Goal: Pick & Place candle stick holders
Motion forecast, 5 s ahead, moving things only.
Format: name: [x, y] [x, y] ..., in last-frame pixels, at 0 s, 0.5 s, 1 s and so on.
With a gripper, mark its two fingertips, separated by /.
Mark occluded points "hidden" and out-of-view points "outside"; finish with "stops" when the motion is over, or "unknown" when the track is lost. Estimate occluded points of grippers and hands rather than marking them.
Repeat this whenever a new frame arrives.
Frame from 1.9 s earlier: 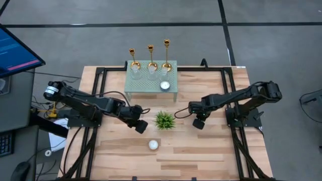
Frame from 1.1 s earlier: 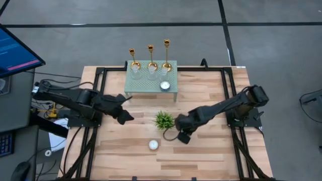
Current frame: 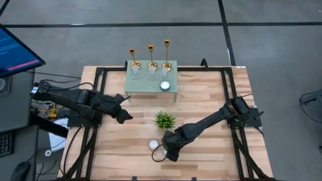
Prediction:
robot's left gripper: [129, 116]/[132, 118] [135, 126]/[139, 129] [143, 136]/[146, 138] [145, 134]/[148, 136] [147, 135]/[149, 137] [148, 135]/[150, 137] [148, 135]/[150, 137] [148, 135]/[150, 137] [149, 133]/[151, 135] [150, 139]/[152, 141] [148, 136]/[148, 136]
robot's right gripper: [173, 150]/[174, 147] [179, 148]/[182, 143] [200, 122]/[203, 118] [233, 81]/[233, 79] [243, 88]/[243, 88] [215, 108]/[215, 108] [215, 119]/[215, 119] [205, 116]/[205, 116] [203, 109]/[203, 109] stops

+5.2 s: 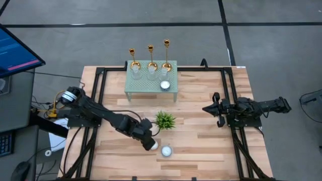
orange tealight holder: [153, 145] [153, 145] [153, 145] [153, 144] hidden hidden hidden [149, 90] hidden hidden hidden
robot's left gripper: [148, 137]/[149, 138] [147, 139]/[151, 144] [147, 139]/[151, 143] [147, 140]/[149, 143] [147, 141]/[147, 141] [141, 124]/[141, 124] [136, 95]/[136, 95] [143, 89]/[143, 89] [145, 90]/[145, 90] [145, 86]/[145, 86] [145, 84]/[145, 84]

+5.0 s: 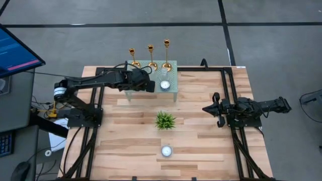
robot's left gripper: [145, 84]/[145, 84] [145, 84]/[145, 84] [145, 83]/[147, 84] [145, 81]/[148, 82] [144, 102]/[145, 104] [156, 132]/[158, 135] [157, 139]/[159, 141] [158, 142]/[161, 145] [161, 145]/[163, 147] [160, 146]/[163, 149] [162, 148]/[164, 150]

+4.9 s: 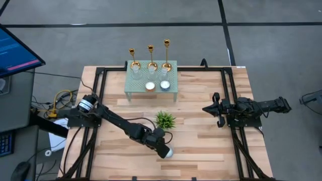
light blue tealight holder: [168, 152] [168, 152] [167, 154] [164, 156] [164, 161] [164, 161] [163, 161] [163, 161] [162, 161] [159, 156] [159, 156]
robot's left gripper: [162, 148]/[164, 150] [162, 148]/[165, 150] [160, 150]/[162, 153] [162, 151]/[162, 151] [159, 144]/[159, 144] [159, 150]/[160, 155] [161, 153]/[162, 159] [160, 155]/[161, 160] [161, 157]/[161, 157] [157, 150]/[157, 150] [156, 144]/[156, 146]

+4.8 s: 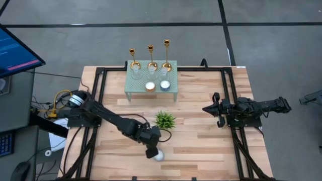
light blue tealight holder: [159, 156] [159, 156] [158, 155] [157, 152] [149, 133] [140, 109] hidden hidden hidden hidden [135, 86]
robot's left gripper: [156, 143]/[156, 143] [156, 146]/[156, 152] [156, 148]/[156, 153] [156, 149]/[156, 149] [150, 136]/[150, 136] [129, 91]/[129, 91] [128, 82]/[128, 82] [131, 81]/[131, 81] [131, 82]/[131, 82] [130, 81]/[133, 83] [119, 79]/[120, 80]

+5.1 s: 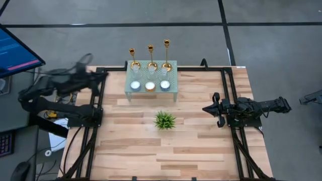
robot's left gripper: [112, 74]/[113, 75] [115, 84]/[115, 84] [114, 91]/[114, 91] [121, 96]/[121, 96] [126, 104]/[126, 105] [128, 106]/[128, 106] stops

